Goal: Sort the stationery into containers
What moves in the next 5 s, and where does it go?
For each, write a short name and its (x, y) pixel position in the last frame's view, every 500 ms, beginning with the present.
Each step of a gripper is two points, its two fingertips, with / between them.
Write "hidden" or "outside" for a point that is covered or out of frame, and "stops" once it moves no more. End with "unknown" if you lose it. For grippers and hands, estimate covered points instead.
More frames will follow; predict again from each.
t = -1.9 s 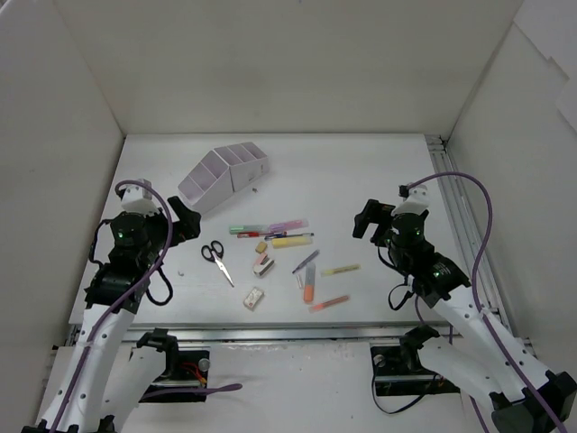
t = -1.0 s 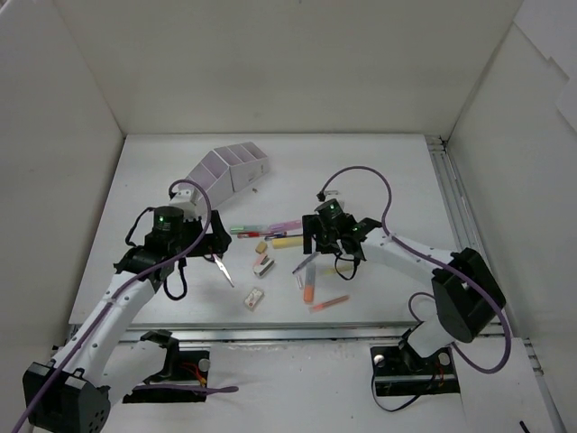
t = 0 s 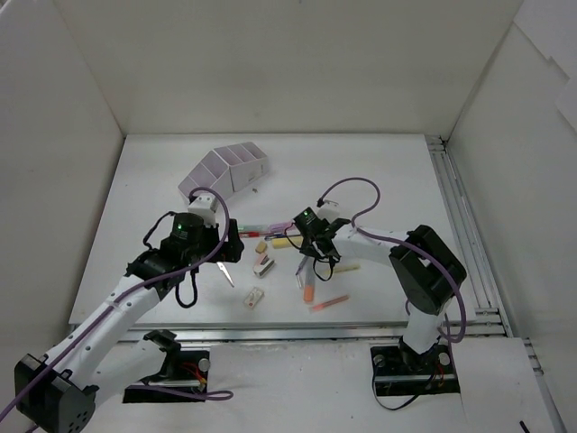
thin purple highlighter: (305, 260) (301, 249) (332, 220) (367, 231) (371, 234) (374, 235) (376, 239) (363, 238) (328, 211) (306, 205) (298, 206)
clear pen cap: (299, 281) (299, 281) (299, 281) hidden hidden hidden hidden hidden (293, 253) (288, 241) (287, 236)
robot's left gripper: (213, 243)/(243, 245) (212, 247)/(243, 250) (252, 260)/(282, 269) (278, 273)/(305, 282) (283, 275)/(304, 281) (291, 279)/(303, 283) (300, 280)/(302, 281) (293, 272)/(293, 272) (292, 257)/(293, 258) (288, 246)/(289, 246) (287, 241)/(288, 242)
robot's right gripper: (307, 251)/(310, 252) (303, 240)/(304, 240) (338, 205)/(339, 206) (377, 223)/(378, 224) (380, 226)/(382, 227) (382, 228)/(383, 229) (383, 228)/(385, 229) (365, 226)/(367, 227) (330, 199)/(331, 199) (307, 192)/(309, 192) (301, 193)/(302, 193)

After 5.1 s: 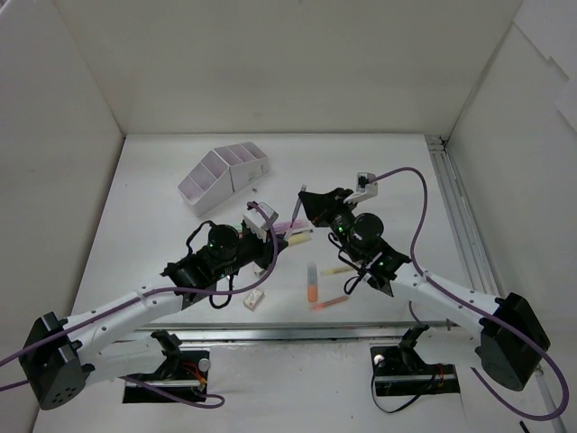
thin purple highlighter: (298, 207) (297, 207) (296, 202) (294, 205) (291, 208) (290, 209) (289, 209) (288, 207) (284, 204) (281, 204) (275, 202)
clear pen cap: (287, 235) (286, 234) (285, 235) (284, 235) (284, 235) (283, 234) (284, 230) (282, 226) (279, 221) (277, 217) (273, 216)
robot's left gripper: (287, 241)/(288, 241) (285, 239)/(286, 239) (284, 241)/(285, 242) (283, 241)/(284, 242) (283, 241)/(284, 242) (283, 239)/(283, 239) (283, 235)/(284, 236) (284, 231)/(285, 231) (280, 223)/(281, 223) (280, 218)/(281, 219) (274, 222)/(275, 223)
robot's right gripper: (301, 193)/(302, 194) (300, 194)/(301, 194) (299, 189)/(300, 189) (296, 193)/(297, 193) (293, 195)/(295, 195) (291, 197)/(292, 197) (290, 197)/(291, 197) (292, 194)/(293, 194) (289, 195)/(290, 195) (281, 194)/(282, 194) (273, 199)/(275, 199)

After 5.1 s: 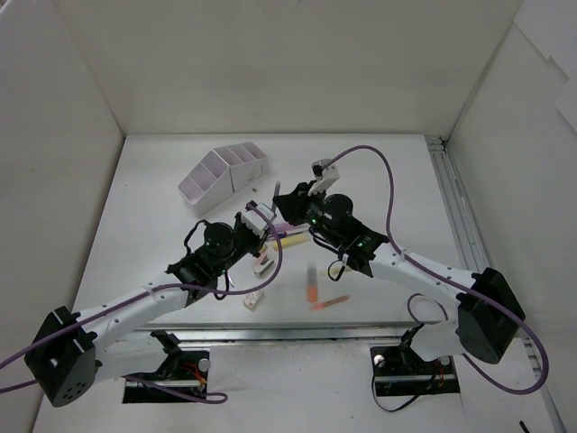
thin purple highlighter: (274, 201) (263, 130) (265, 167) (269, 188) (276, 192) (275, 189) (277, 176) (277, 164) (274, 162) (264, 182) (266, 198)
clear pen cap: (272, 216) (252, 155) (254, 187) (259, 205) (265, 210) (265, 208) (266, 193) (267, 180) (268, 180) (261, 202) (267, 216)
robot's left gripper: (273, 222)/(274, 223) (254, 158)/(255, 159) (252, 196)/(253, 196) (258, 209)/(259, 210) (264, 214)/(265, 215) (266, 213)/(267, 214) (268, 194)/(269, 195) (268, 182)/(269, 183) (271, 184)/(272, 185) (263, 197)/(274, 210) (239, 198)/(265, 221)
robot's right gripper: (273, 202)/(274, 202) (282, 268)/(282, 268) (285, 234)/(300, 229) (270, 202)/(287, 201) (263, 188)/(269, 190) (262, 188)/(263, 188) (266, 172)/(267, 172) (263, 162)/(264, 161) (255, 165)/(256, 165) (246, 189)/(247, 188) (249, 201)/(250, 201)

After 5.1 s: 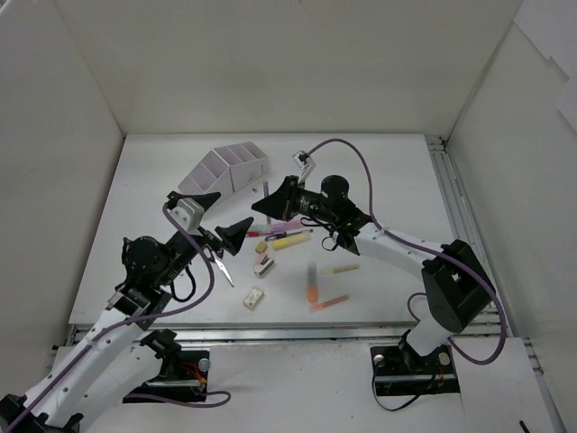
thin purple highlighter: (267, 201) (283, 216) (283, 216) (279, 215) (278, 214) (277, 216) (275, 221) (257, 213) hidden hidden hidden
clear pen cap: (269, 218) (286, 232) (286, 231) hidden hidden hidden hidden hidden hidden hidden hidden
robot's left gripper: (225, 195)/(255, 217) (237, 213)/(262, 240) (278, 227)/(293, 260) (279, 218)/(288, 234) (281, 222)/(283, 225) (281, 221)/(283, 223) (279, 220)/(280, 222) (244, 197)/(246, 198) (193, 150)/(196, 150) (213, 147)/(215, 148) (214, 152)/(216, 153)
robot's right gripper: (253, 207)/(254, 207) (271, 223)/(272, 224) (267, 220)/(268, 221) (262, 219)/(262, 220) (260, 216)/(260, 217) (256, 216)/(258, 223) (253, 195)/(260, 222) (279, 196)/(284, 222) (315, 193)/(334, 209) (330, 200)/(356, 210) (335, 209)/(362, 217)

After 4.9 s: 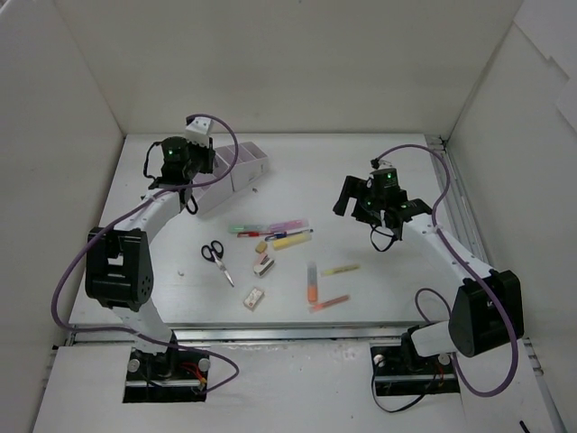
thin yellow highlighter: (340, 270) (340, 270) (340, 270) (340, 270) (340, 270) (340, 270) (340, 269) (338, 263) (330, 251) (287, 220) (266, 216)
robot's left gripper: (214, 151)/(215, 151) (204, 149)/(227, 154) (184, 166)/(216, 168) (176, 226)/(206, 222) (183, 229)/(212, 225) (191, 227)/(220, 228) (191, 228)/(220, 230) (187, 228)/(217, 230) (194, 222)/(223, 225) (240, 205)/(263, 217) (258, 207)/(270, 213)
robot's right gripper: (335, 209)/(362, 217) (317, 225)/(345, 221) (300, 233)/(326, 216) (277, 244)/(296, 224) (308, 263)/(331, 248) (329, 267)/(353, 250) (338, 275)/(353, 251) (339, 266)/(339, 265) (335, 257)/(336, 256) (286, 228)/(287, 227) (264, 225)/(265, 224)

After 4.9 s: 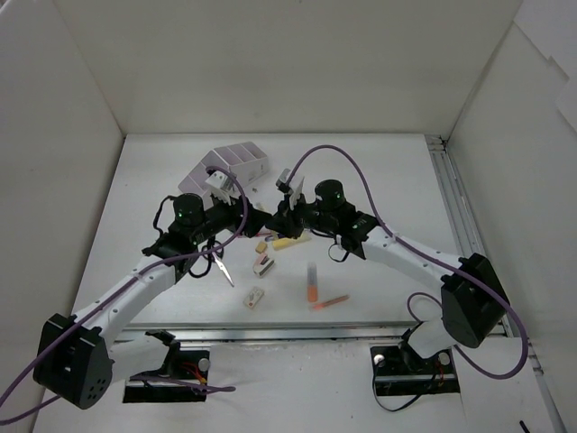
thin yellow highlighter: (268, 217) (258, 208) (221, 177) (202, 148) (213, 168) hidden (218, 175) stops
thin orange highlighter: (329, 303) (329, 303) (329, 303) (329, 303) (329, 303) (329, 303) (329, 303) (329, 303) (333, 297) (335, 293) (329, 304)
robot's left gripper: (256, 207)/(271, 214) (267, 206)/(268, 207) (227, 171)/(229, 171) (204, 137)/(205, 137) (208, 147)/(219, 148) (196, 155)/(224, 158) (192, 184)/(223, 189) (195, 196)/(226, 203) stops
robot's right gripper: (265, 226)/(266, 225) (261, 221)/(263, 218) (274, 210)/(297, 196) (307, 211)/(335, 205) (330, 230)/(360, 226) (319, 273)/(346, 258) (305, 299)/(330, 280) (312, 316)/(338, 298) (311, 302)/(336, 285) (314, 296)/(333, 287) (324, 300)/(325, 299)

